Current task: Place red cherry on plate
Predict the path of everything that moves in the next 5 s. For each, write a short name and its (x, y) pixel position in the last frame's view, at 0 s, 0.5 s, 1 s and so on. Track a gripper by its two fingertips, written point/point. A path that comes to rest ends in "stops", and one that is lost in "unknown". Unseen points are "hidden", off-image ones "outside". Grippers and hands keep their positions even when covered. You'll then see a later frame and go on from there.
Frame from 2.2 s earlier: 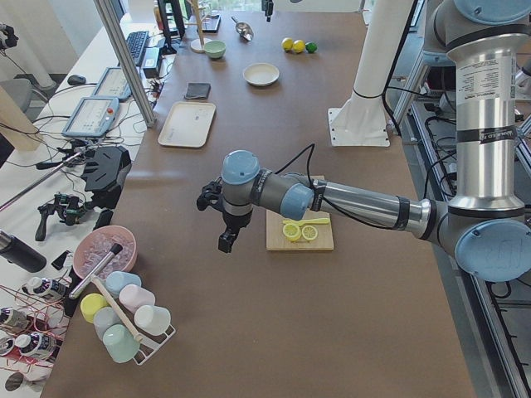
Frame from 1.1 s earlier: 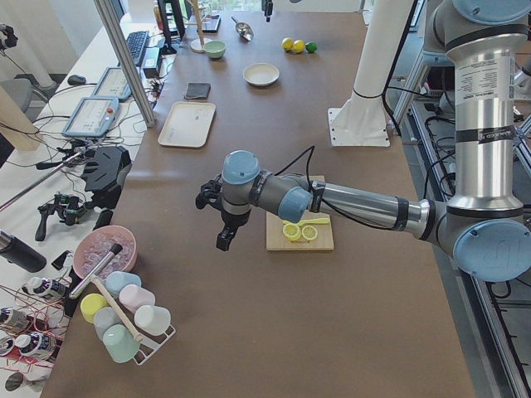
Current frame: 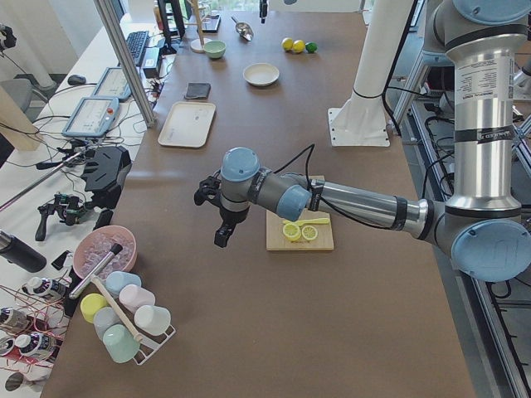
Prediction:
cream round plate: (261, 75) (261, 75) (261, 75) (261, 75) (261, 75) (261, 75) (261, 75) (261, 76) (262, 81) (265, 90) (268, 101)
robot's left gripper: (223, 245)/(238, 222) (224, 248)/(238, 225) (226, 249)/(238, 225) (227, 250)/(239, 226) (227, 250)/(239, 226) (227, 250)/(239, 226) (227, 250)/(239, 226) (227, 248)/(239, 225) (232, 242)/(242, 218) (241, 216)/(243, 191) (261, 194)/(257, 172)
robot's right gripper: (264, 21)/(263, 16) (260, 27)/(257, 21) (254, 44)/(252, 38) (256, 61)/(254, 54) (260, 66)/(258, 60) (260, 67)/(259, 63) (260, 66)/(260, 65) (261, 66)/(261, 65) (257, 66)/(257, 65) (258, 73)/(258, 73) (268, 91)/(268, 91)

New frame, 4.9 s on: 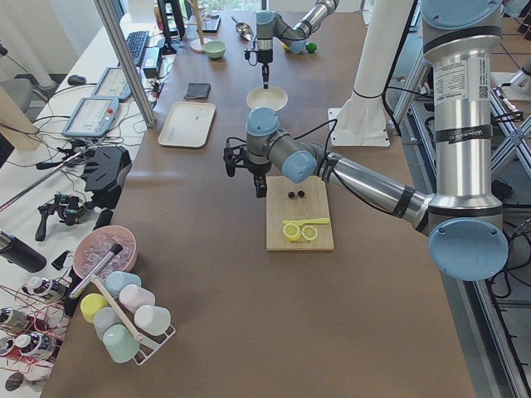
cream round plate: (267, 99) (275, 112) (278, 117) (280, 121) stops
robot's left gripper: (259, 196)/(255, 173) (277, 187)/(270, 168) (287, 187)/(281, 170) (291, 191)/(287, 176) (289, 194)/(285, 180) (289, 197)/(285, 184) (288, 199)/(285, 187) (288, 198)/(286, 191) stops
robot's right gripper: (266, 88)/(266, 88) (274, 101)/(274, 101) (278, 108)/(278, 107) (279, 111)/(279, 110) (280, 111)/(280, 111) (281, 112)/(281, 112) (281, 113)/(281, 111) (276, 108)/(276, 102) (272, 104)/(272, 98) (271, 101)/(271, 96) (268, 96)/(268, 91)

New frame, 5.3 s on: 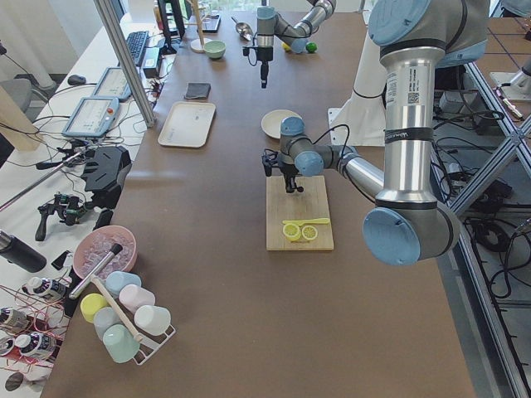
dark red cherry pair: (295, 190) (292, 168) (288, 146) (285, 125) stops
robot's left gripper: (289, 192)/(288, 190) (284, 168)/(284, 165) (276, 135)/(276, 134) (279, 127)/(279, 125) (284, 124)/(283, 123) (284, 124)/(284, 123) (284, 124)/(284, 122) (282, 124)/(278, 110) (261, 135)/(262, 121) (231, 173)/(239, 157) (221, 215)/(234, 196)
robot's right gripper: (265, 90)/(266, 85) (261, 78)/(262, 74) (257, 67)/(259, 63) (257, 53)/(259, 49) (261, 42)/(261, 37) (265, 35)/(264, 31) (266, 34)/(265, 30) (266, 33)/(266, 28) (265, 30)/(264, 26) (267, 27)/(265, 22) (269, 17)/(267, 11)

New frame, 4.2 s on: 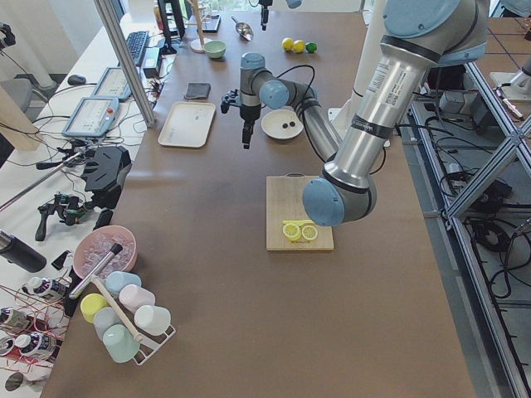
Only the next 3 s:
robot's left gripper: (246, 151)/(250, 137) (223, 195)/(235, 177) (224, 226)/(236, 205) (230, 223)/(241, 200) stops
robot's right gripper: (265, 29)/(264, 24) (269, 24)/(267, 18) (270, 14)/(267, 8) stops

